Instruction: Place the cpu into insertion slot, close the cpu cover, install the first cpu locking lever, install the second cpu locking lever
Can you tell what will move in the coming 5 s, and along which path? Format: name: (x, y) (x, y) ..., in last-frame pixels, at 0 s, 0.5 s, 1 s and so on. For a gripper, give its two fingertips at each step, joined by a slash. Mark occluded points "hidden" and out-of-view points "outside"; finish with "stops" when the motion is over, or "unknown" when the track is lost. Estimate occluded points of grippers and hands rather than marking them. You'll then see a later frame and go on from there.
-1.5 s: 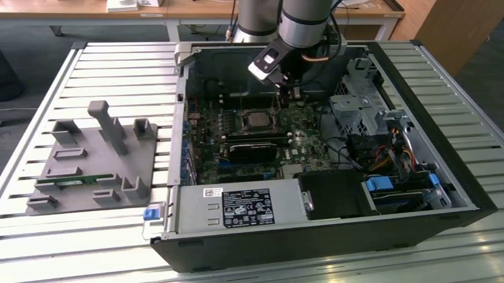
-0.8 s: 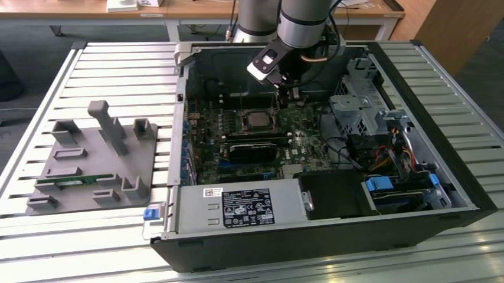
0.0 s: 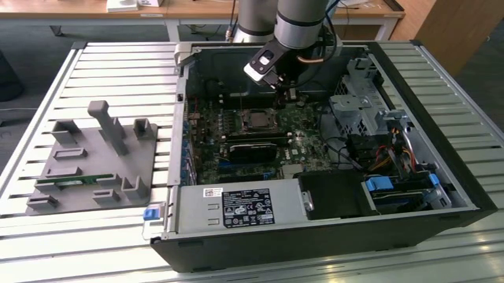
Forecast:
metal cpu socket cover: (272, 108) (269, 110) (266, 112) (262, 115) (259, 117) stops
gripper: (279, 113)/(279, 113) (276, 114)/(276, 114) (272, 115)/(272, 115) (268, 116)/(268, 115) (264, 117)/(264, 117) (260, 118)/(260, 118) (258, 119)/(258, 119) (254, 120)/(254, 120) (253, 121)/(253, 121) stops

